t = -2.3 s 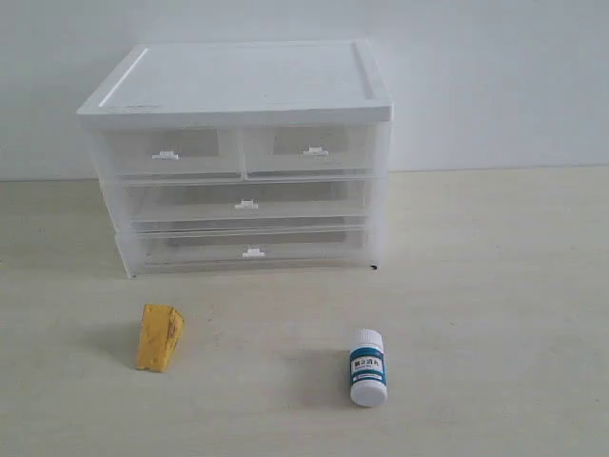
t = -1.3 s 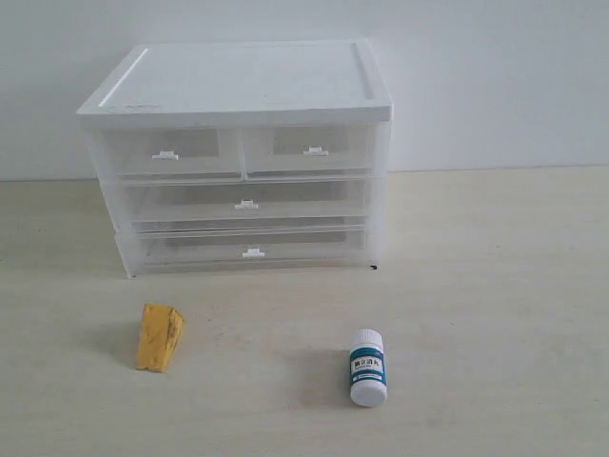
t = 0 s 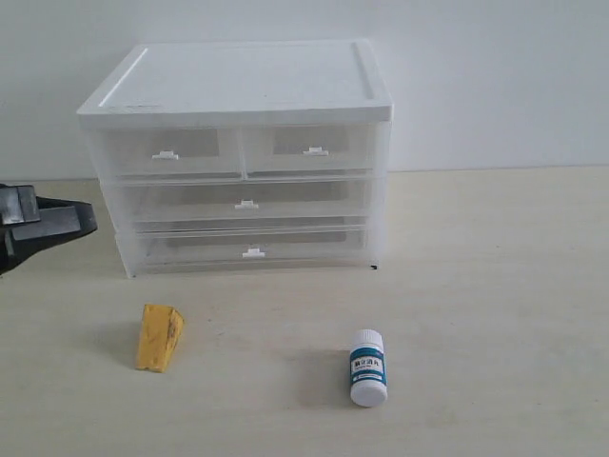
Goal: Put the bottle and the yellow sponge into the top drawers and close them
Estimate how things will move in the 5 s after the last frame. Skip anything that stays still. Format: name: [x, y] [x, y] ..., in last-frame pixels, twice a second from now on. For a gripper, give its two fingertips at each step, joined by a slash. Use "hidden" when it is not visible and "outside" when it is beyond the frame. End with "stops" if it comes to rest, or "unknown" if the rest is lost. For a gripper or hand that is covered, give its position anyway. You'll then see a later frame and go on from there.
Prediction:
robot's left gripper: [81, 212]/[84, 210] [84, 195]/[86, 193] [79, 184]/[82, 183] [79, 168]/[82, 167] [119, 152]/[122, 151] [141, 146]/[144, 146] [161, 137]/[164, 137] [161, 146]/[164, 146] [161, 138]/[164, 138] [176, 143]/[178, 143] [179, 142]/[182, 142]
robot's right gripper: outside outside outside [444, 100]/[444, 100] [347, 157]/[347, 157] [345, 172]/[345, 172] [344, 167]/[344, 168] [343, 172]/[344, 172] stops

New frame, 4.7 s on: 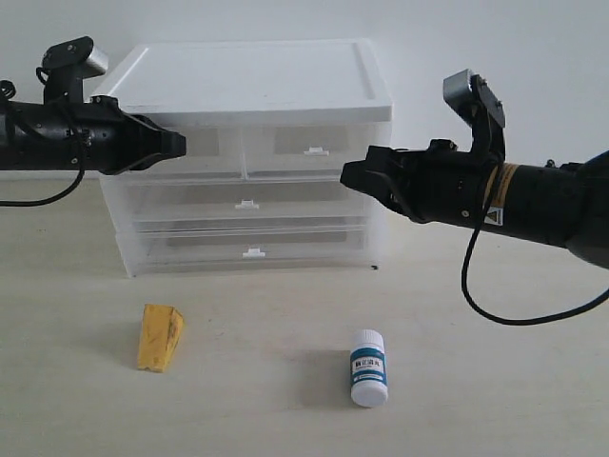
robot's left gripper: [179, 141]/[181, 142] [178, 142]/[180, 142] [178, 142]/[180, 142] [178, 142]/[180, 142] [178, 143]/[180, 143] [178, 143]/[180, 143] [178, 143]/[180, 143] [177, 143]/[179, 143] [176, 144]/[178, 144] [176, 145]/[178, 146] [184, 155]/[186, 156]
robot's right gripper: [345, 174]/[345, 174] [346, 158]/[348, 159] [303, 158]/[324, 182] [320, 132]/[335, 162] [299, 134]/[312, 165] [302, 148]/[307, 161] [302, 150]/[307, 160] [300, 157]/[301, 159] [294, 162]/[295, 164] [285, 182]/[285, 182] [267, 196]/[267, 196]

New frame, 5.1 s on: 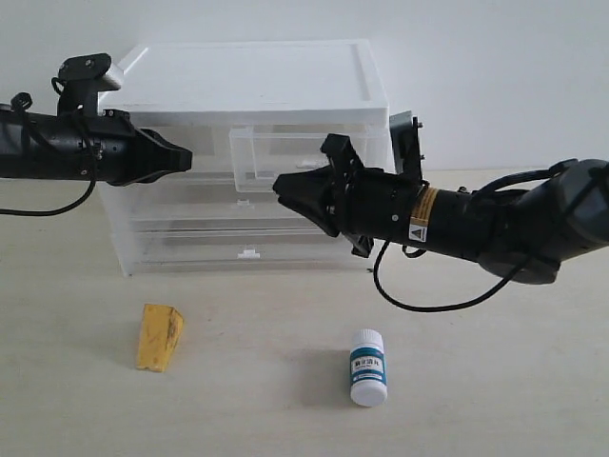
small clear plastic drawer: [304, 156] [306, 154] [305, 153] [301, 157] [297, 164] [296, 176] [294, 189] [294, 195] [294, 203] [300, 211] [301, 211]
robot's right gripper: [277, 184]/[281, 194] [305, 153]/[312, 179] [311, 165]/[311, 166] [304, 173]/[305, 174] [301, 190]/[301, 191] [306, 206]/[306, 206] [298, 216]/[298, 216] [297, 229]/[297, 229] [289, 223]/[298, 242] [281, 275]/[300, 293] [335, 329]/[366, 332]

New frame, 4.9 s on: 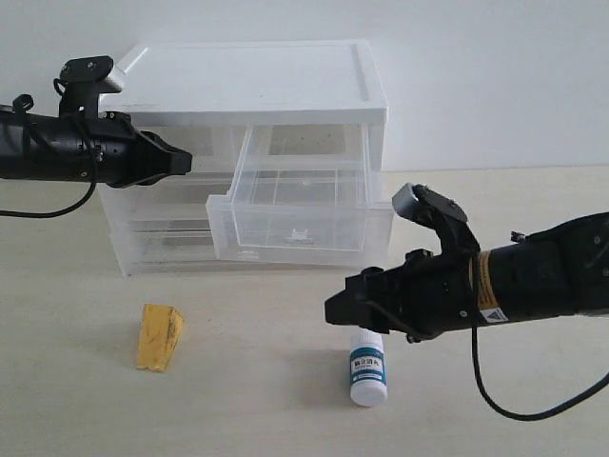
white bottle with teal label: [368, 368] [368, 368] [368, 368] [368, 368] [378, 367] [402, 349] [392, 252] [340, 145] [297, 127] [296, 157] [291, 185]
robot's right gripper: [324, 314]/[354, 320] [337, 332]/[375, 323] [357, 352]/[396, 346] [353, 367]/[393, 363] [355, 375]/[385, 372] [380, 364]/[411, 357] [381, 257]/[415, 251] [316, 103]/[351, 103] [270, 145]/[300, 144] [277, 154]/[307, 152] [256, 131]/[293, 131]

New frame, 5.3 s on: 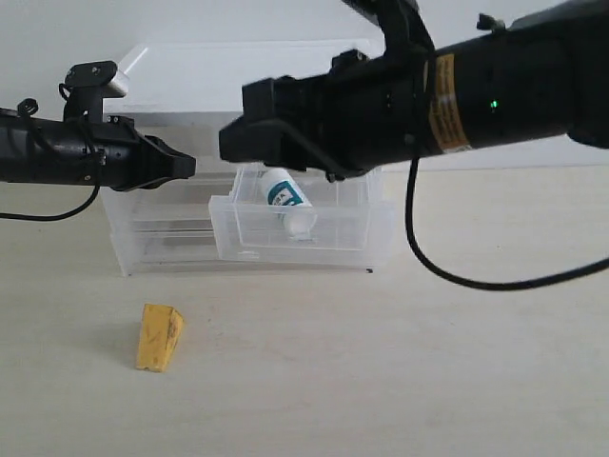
white bottle with teal label: [287, 202] [288, 202] [299, 188] [294, 160] hidden hidden hidden hidden [298, 144] stops
small clear plastic drawer: [301, 211] [304, 211] [316, 198] [304, 164] [306, 155] [306, 149] stops
robot's left gripper: [188, 162]/[190, 162] [188, 162]/[190, 162] [188, 162]/[190, 162] [188, 162]/[190, 162] [188, 162]/[190, 162] [188, 162]/[190, 162] [189, 162]/[191, 162] [188, 161]/[190, 161] [169, 114]/[171, 114] [156, 141]/[159, 141] [159, 180]/[162, 183]
robot's right gripper: [220, 136]/[259, 144] [296, 224]/[334, 226] [298, 213]/[335, 213] [282, 174]/[318, 174] [272, 158]/[307, 157] [267, 142]/[301, 141] [250, 144]/[252, 144] [315, 135]/[315, 135] [317, 147]/[317, 147] stops

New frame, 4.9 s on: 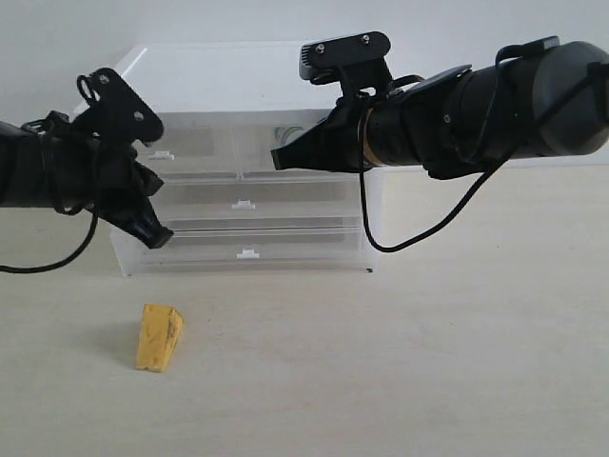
robot's left gripper: [155, 180]/[158, 182] [178, 188]/[180, 188] [138, 170]/[139, 169] [160, 184]/[171, 164] [144, 170]/[155, 145] [147, 183]/[158, 156] [159, 179]/[167, 152] [160, 164]/[167, 138] [162, 162]/[165, 152] stops

